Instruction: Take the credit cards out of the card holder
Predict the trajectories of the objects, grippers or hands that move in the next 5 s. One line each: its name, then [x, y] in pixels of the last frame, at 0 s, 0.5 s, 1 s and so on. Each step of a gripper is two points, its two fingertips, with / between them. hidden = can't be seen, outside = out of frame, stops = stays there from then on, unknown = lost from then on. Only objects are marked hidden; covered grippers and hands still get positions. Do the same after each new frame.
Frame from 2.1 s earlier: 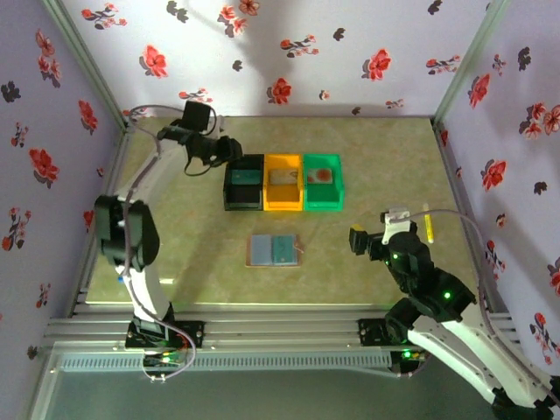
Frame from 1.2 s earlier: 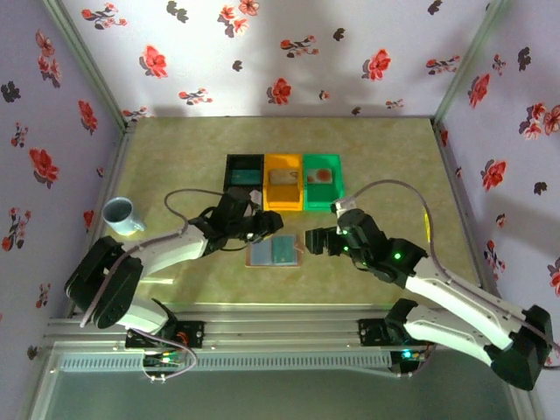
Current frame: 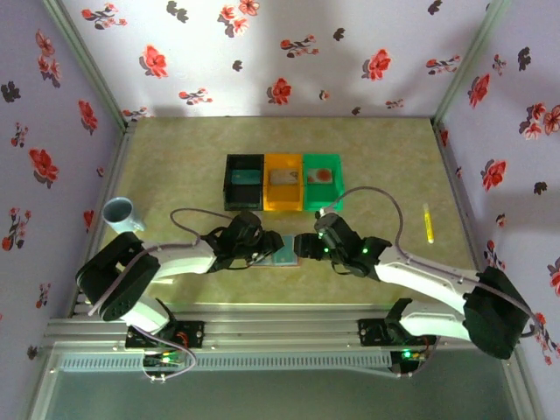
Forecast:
robot's right gripper: [298, 243]/[317, 243] [292, 243]/[307, 244] [287, 240]/[298, 242] [285, 239]/[294, 241] [283, 240]/[291, 242] [284, 242]/[291, 243] stops

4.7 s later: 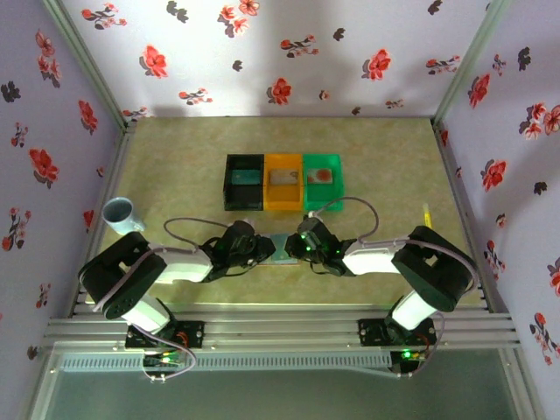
teal VIP credit card: [281, 247] [280, 246] [280, 246] [280, 245] [280, 245] [277, 245] [272, 244] [265, 242] [263, 250] [267, 258] [272, 265]
robot's left gripper: [271, 249]/[275, 247] [271, 248]/[274, 246] [272, 247]/[274, 245] [273, 245]/[274, 245] [273, 246]/[273, 246] [269, 244]/[270, 244] [263, 242]/[264, 242] [256, 241]/[257, 241] [256, 248]/[256, 247] [259, 253]/[260, 253] [264, 258]/[264, 258]
robot's right gripper: [288, 244]/[292, 245] [288, 244]/[292, 245] [288, 244]/[292, 245] [288, 243]/[292, 245] [288, 243]/[292, 245] [289, 244]/[292, 245] [289, 244]/[292, 246] [287, 246]/[293, 247] [284, 245]/[295, 245] [282, 252]/[292, 249] [281, 253]/[290, 249]

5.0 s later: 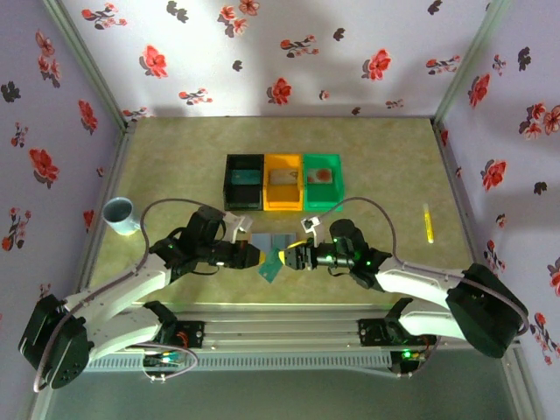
teal VIP credit card: [272, 265] [272, 266] [271, 266] [273, 259] [283, 243] [288, 229] [286, 225] [283, 228] [279, 232] stops
robot's left gripper: [264, 258]/[264, 258] [265, 257]/[266, 257] [265, 257]/[265, 257] [263, 255]/[264, 255] [252, 238]/[261, 241] [255, 238]/[262, 239] [266, 233]/[271, 235] [269, 231]/[272, 232] stops
robot's right gripper: [281, 254]/[289, 249] [278, 256]/[283, 252] [279, 259]/[281, 257] [281, 258]/[281, 257] [296, 239]/[296, 239] [302, 224]/[302, 224] [298, 224]/[298, 224] [292, 230]/[293, 229] stops

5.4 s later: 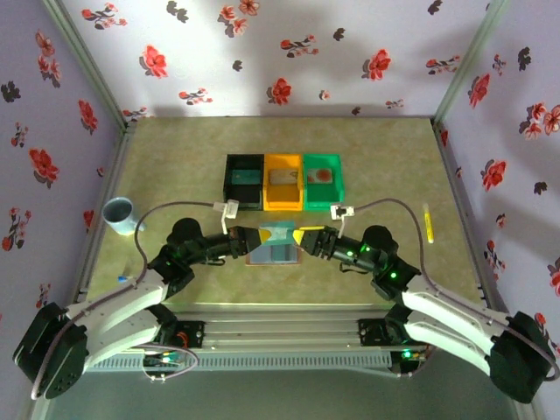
teal VIP credit card: [277, 233] [269, 230] [254, 217] [239, 198] [231, 184] [229, 175] [230, 170] [235, 170] [241, 170] [245, 170] [246, 170]
robot's left gripper: [270, 233]/[270, 233] [265, 231]/[265, 231] [244, 214]/[245, 215] [231, 197]/[232, 197] [226, 187]/[227, 187] [225, 173]/[225, 173] [227, 166]/[228, 166] [234, 167]/[235, 167] [240, 167]/[240, 167] [244, 167]/[245, 167] [246, 167]/[246, 167]
robot's right gripper: [295, 233]/[300, 230] [302, 232]/[319, 224] [331, 220]/[361, 213] [354, 219]/[390, 214] [366, 225]/[403, 222] [370, 227]/[407, 224] [369, 229]/[405, 225] [366, 230]/[402, 226] stops

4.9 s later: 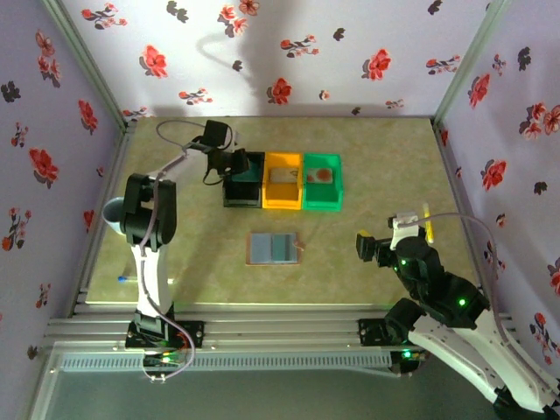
robot's left gripper: [246, 167]/[246, 167] [244, 165]/[244, 165] [242, 163]/[243, 162] [240, 160]/[243, 159] [238, 156]/[242, 154] [232, 144]/[238, 141] [221, 144]/[247, 136] [214, 163]/[244, 165] [202, 180]/[232, 179] [196, 186]/[227, 182] [198, 190]/[229, 187]
robot's right gripper: [364, 231]/[399, 226] [362, 232]/[397, 226] [362, 232]/[397, 226] [361, 232]/[397, 227] [361, 232]/[397, 226] [362, 232]/[397, 226] [361, 232]/[396, 226] [351, 236]/[385, 228] [320, 233]/[353, 225] [291, 239]/[324, 234] [279, 234]/[309, 231]

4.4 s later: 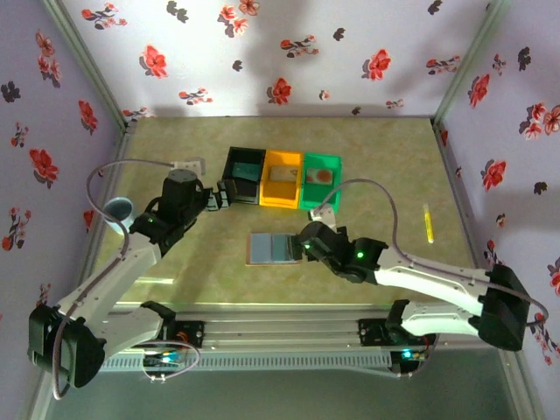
robot's left gripper: [197, 186]/[228, 183] [198, 191]/[229, 187] [198, 190]/[229, 187] [198, 189]/[230, 187] [199, 189]/[231, 188] [201, 190]/[232, 189] [202, 190]/[233, 189] stops
robot's right gripper: [296, 238]/[328, 233] [279, 233]/[310, 230] [279, 236]/[306, 234] [276, 242]/[296, 239] [274, 247]/[291, 245] [274, 247]/[291, 246] [276, 249]/[292, 247] [280, 251]/[296, 249] [282, 252]/[297, 250] stops

